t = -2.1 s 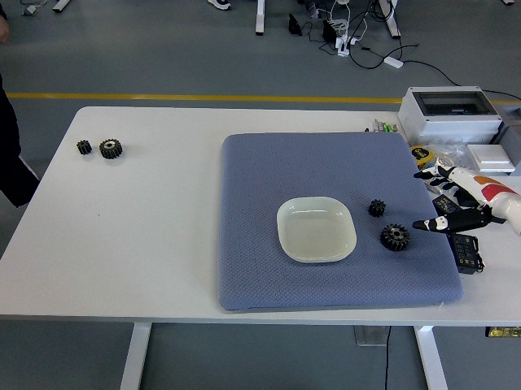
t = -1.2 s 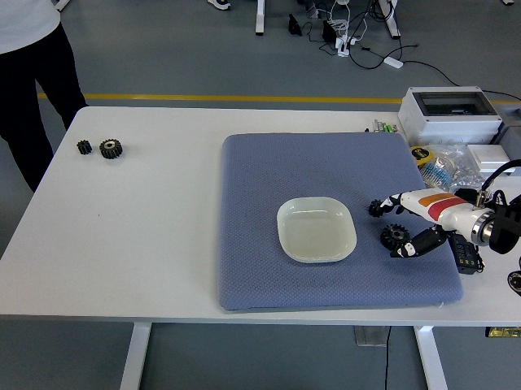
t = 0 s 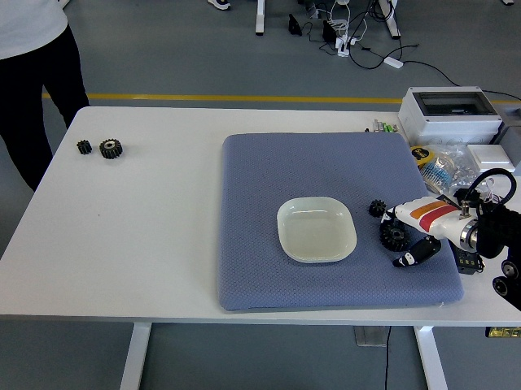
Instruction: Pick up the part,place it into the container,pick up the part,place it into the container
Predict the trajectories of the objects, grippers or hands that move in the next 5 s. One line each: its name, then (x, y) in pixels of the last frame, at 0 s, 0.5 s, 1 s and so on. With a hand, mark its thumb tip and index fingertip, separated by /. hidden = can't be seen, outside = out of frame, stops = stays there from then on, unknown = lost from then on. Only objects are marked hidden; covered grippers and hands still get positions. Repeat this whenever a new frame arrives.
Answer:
large black gear: (395, 237) (396, 236) (392, 228) (363, 209) (324, 212) (319, 223) (315, 232) stops
white and black five-fingered robot hand: (393, 263)/(383, 230) (393, 254)/(385, 231) (388, 244)/(380, 221) (361, 227)/(351, 202) (324, 229)/(311, 205) (319, 239)/(306, 217) (329, 237)/(301, 199) (349, 225)/(323, 180) (372, 212)/(357, 176) (375, 215)/(367, 192) (381, 217)/(376, 198)

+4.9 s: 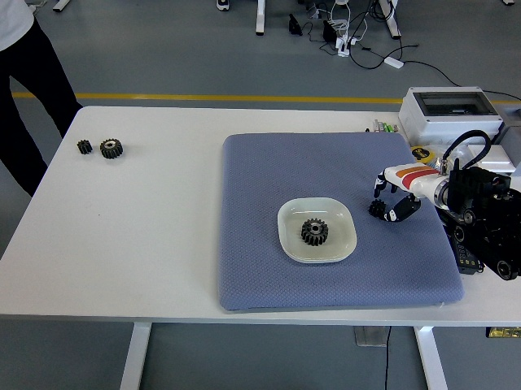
small black gear: (377, 208) (377, 208) (377, 208) (377, 208) (377, 208) (378, 209) (376, 207) (374, 199) (347, 187) (312, 209) (309, 220)
white and black five-fingered robot hand: (381, 217)/(375, 197) (383, 215)/(379, 202) (382, 219)/(376, 205) (377, 223)/(366, 193) (373, 220)/(367, 201) (375, 220)/(372, 206) (374, 218)/(370, 204) (373, 209)/(367, 196) (346, 198)/(339, 184) (313, 220)/(303, 206) (312, 231)/(298, 217)

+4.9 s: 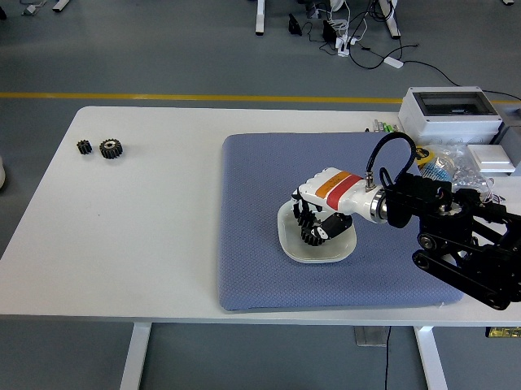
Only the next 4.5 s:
small black gear: (307, 219) (316, 222) stops
white and black five-fingered robot hand: (310, 231)/(296, 216) (318, 233)/(306, 219) (323, 233)/(310, 220) (317, 235)/(305, 221) (318, 239)/(305, 221) (313, 239)/(293, 209) (300, 232)/(278, 183) (311, 138)/(310, 91) (512, 17)/(478, 1) (518, 83)/(503, 68)

